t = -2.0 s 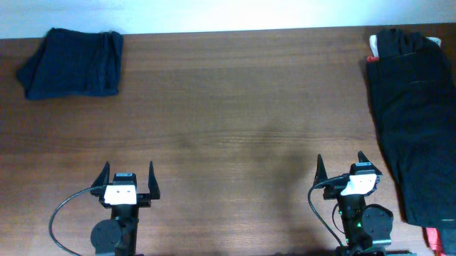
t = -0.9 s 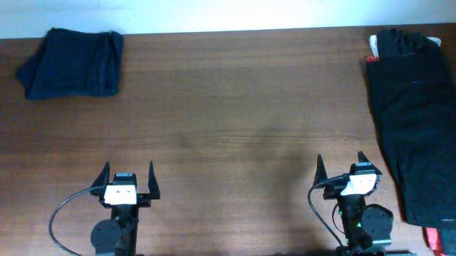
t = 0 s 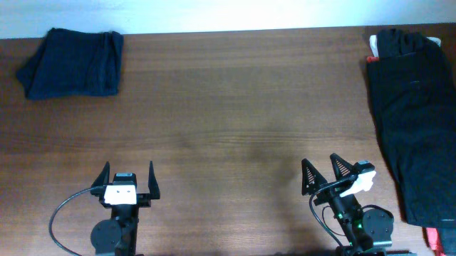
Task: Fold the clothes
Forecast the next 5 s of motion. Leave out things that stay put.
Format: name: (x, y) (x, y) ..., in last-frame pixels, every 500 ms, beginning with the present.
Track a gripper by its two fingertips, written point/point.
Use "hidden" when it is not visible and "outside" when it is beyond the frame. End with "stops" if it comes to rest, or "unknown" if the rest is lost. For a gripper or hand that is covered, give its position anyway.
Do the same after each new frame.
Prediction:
black shorts: (420, 135) (420, 135) (420, 135) (420, 135) (420, 135) (424, 135) (369, 122) (272, 132) (227, 143) stops
right gripper: (304, 159)/(333, 154) (331, 135)/(369, 135) (349, 68)/(385, 64) (365, 63)/(385, 64) (373, 63)/(385, 64) (384, 60)/(389, 61) (307, 52)/(311, 50) (205, 100)/(213, 96) (246, 124)/(251, 113) (299, 145)/(300, 132) (296, 164)/(297, 156)

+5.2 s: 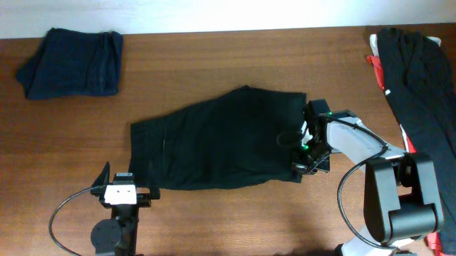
black shorts: (227, 143) (249, 149) (249, 149) (249, 149) (249, 149) (249, 149) (249, 149) (234, 151) (214, 152) (194, 154) (195, 151)
left gripper: (108, 161)/(151, 161) (108, 161)/(151, 161) (108, 161)/(152, 161) (123, 159)/(164, 169) (143, 163)/(173, 182) (163, 138)/(170, 158) (162, 145)/(164, 157) (150, 144)/(151, 153) (136, 140)/(138, 146) (123, 135)/(124, 139) (165, 135)/(165, 138)
right gripper: (295, 171)/(296, 166) (323, 152)/(324, 146) (323, 136)/(326, 121) (326, 132)/(331, 118) stops

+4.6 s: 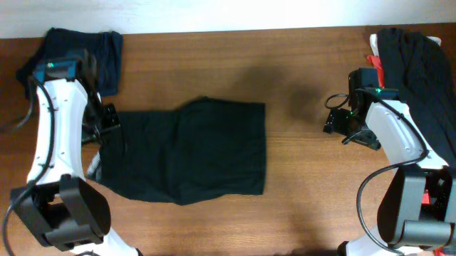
black shorts: (184, 151) (198, 151) (209, 150) (209, 149) (209, 149) (209, 149) (209, 149) (209, 149) (186, 125) (129, 82) (91, 60)
left gripper: (116, 129)/(118, 133) (178, 136)/(177, 140) (229, 140)/(226, 145) (241, 138)/(236, 151) (243, 162)/(236, 174) (242, 170)/(236, 182) (183, 130)/(182, 144) (171, 144)/(171, 151) (159, 118)/(159, 122) (116, 77)/(117, 82) (83, 61)/(84, 65)

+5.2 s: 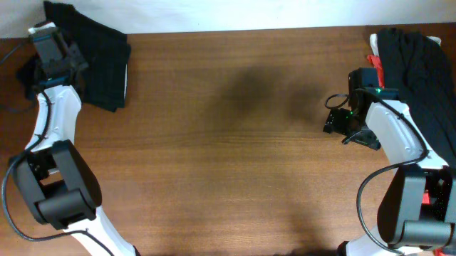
black shorts: (85, 58) (85, 67) (85, 72) (85, 71) (85, 70) (74, 80) stops
left gripper: (77, 61)/(78, 65) (70, 73)/(71, 77) (63, 81)/(64, 85) (56, 85)/(57, 89) (48, 88)/(50, 92) (37, 92)/(39, 100) (85, 82)/(85, 94) (102, 98)/(100, 109) (104, 89)/(118, 110) (128, 158)/(147, 167) (142, 196)/(169, 200)

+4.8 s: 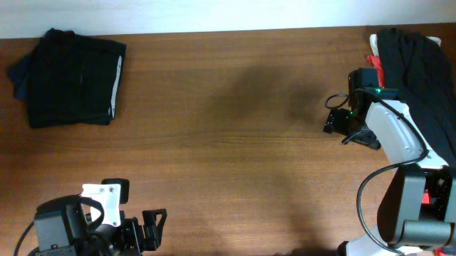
left gripper: (146, 212)/(166, 210) (135, 172)/(174, 186) (127, 155)/(172, 172) (116, 150)/(163, 159) (117, 157)/(160, 160) (118, 161)/(159, 161) stops
right gripper: (325, 132)/(330, 118) (325, 132)/(330, 118) (325, 132)/(330, 118) (325, 132)/(330, 118) (325, 132)/(330, 118) (325, 132)/(330, 118) (325, 132)/(330, 118) (340, 125)/(352, 106) (358, 129)/(379, 125) (357, 145)/(389, 159) (331, 148)/(368, 152)

